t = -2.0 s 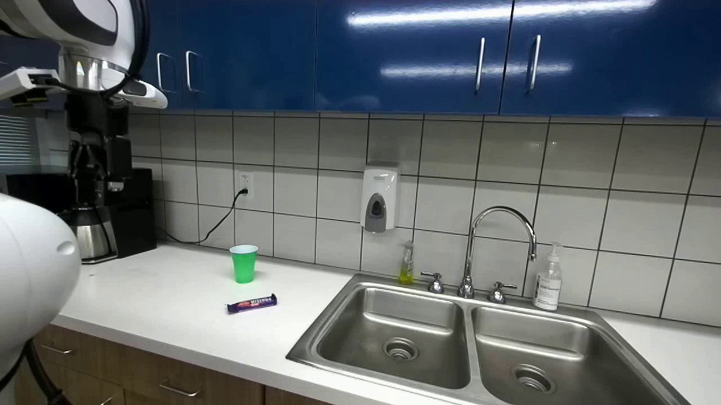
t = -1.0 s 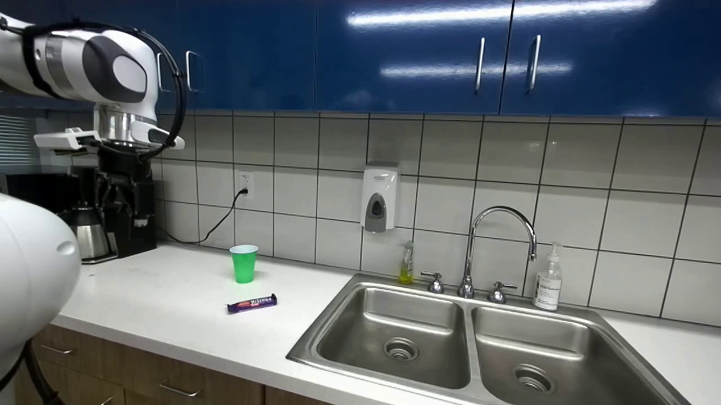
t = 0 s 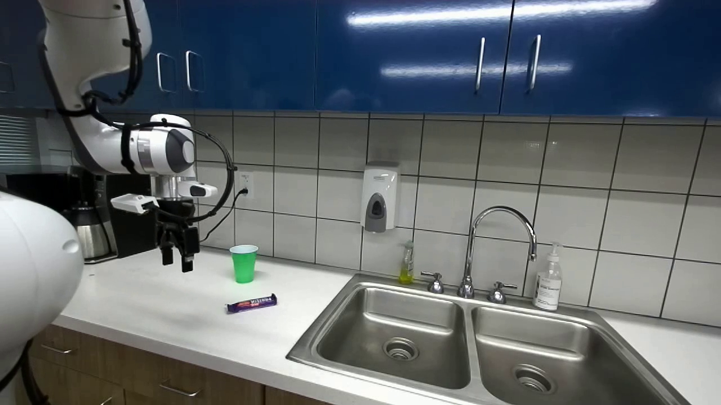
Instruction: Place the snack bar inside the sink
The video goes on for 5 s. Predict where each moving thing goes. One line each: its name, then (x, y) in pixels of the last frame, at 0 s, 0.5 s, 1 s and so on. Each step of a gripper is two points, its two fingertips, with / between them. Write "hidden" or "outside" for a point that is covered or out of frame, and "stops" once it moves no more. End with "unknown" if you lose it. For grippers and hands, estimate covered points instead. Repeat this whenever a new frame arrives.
purple snack bar: (251, 304) (251, 304) (251, 304) (251, 304) (251, 304) (251, 304) (252, 304) (252, 303) (242, 290) (233, 278) (234, 277)
gripper: (189, 270)/(168, 264) (211, 283)/(194, 276) (231, 292)/(217, 284) (248, 298)/(236, 290) (258, 302)/(248, 294) (264, 306)/(255, 298) (266, 305)/(262, 300) (266, 305)/(263, 301) (260, 293)/(257, 289) (249, 279)/(245, 276) (248, 278)/(242, 276)

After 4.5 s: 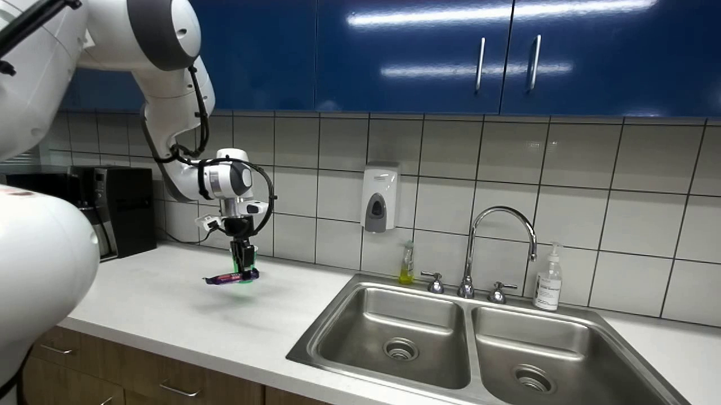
purple snack bar: (232, 277) (235, 277) (237, 277) (239, 277) (246, 280) (273, 288) (306, 307) (329, 318) (348, 324) (365, 332) (372, 345)
gripper: (248, 278)/(244, 276) (249, 278)/(242, 276) (256, 277)/(250, 275) (256, 278)/(250, 276) (259, 281)/(253, 279) (290, 288)/(285, 285) (321, 310)/(317, 306) (346, 324)/(342, 318) (363, 328)/(360, 322) (381, 336)/(377, 330) (387, 349)/(384, 342)

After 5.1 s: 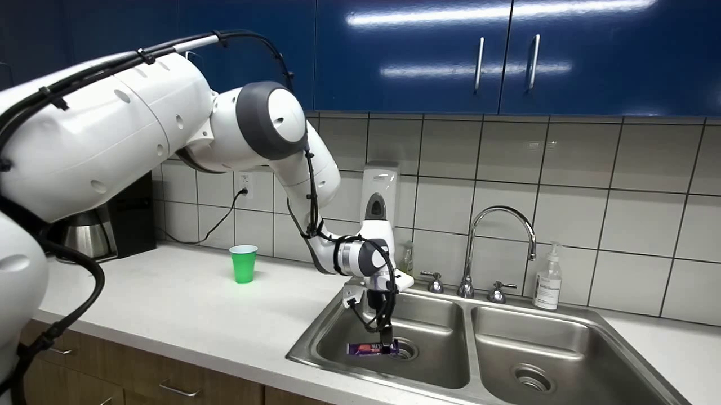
purple snack bar: (373, 349) (376, 360) (379, 363) (380, 368) stops
gripper: (388, 353)/(385, 346) (391, 366)/(389, 359) (393, 370)/(391, 363) (395, 372)/(390, 359) (390, 358)/(383, 343) (387, 339)/(379, 324) (385, 324)/(370, 312) (371, 316)/(351, 306) (356, 304)/(335, 296) (339, 302)/(317, 294) (324, 301)/(300, 293)

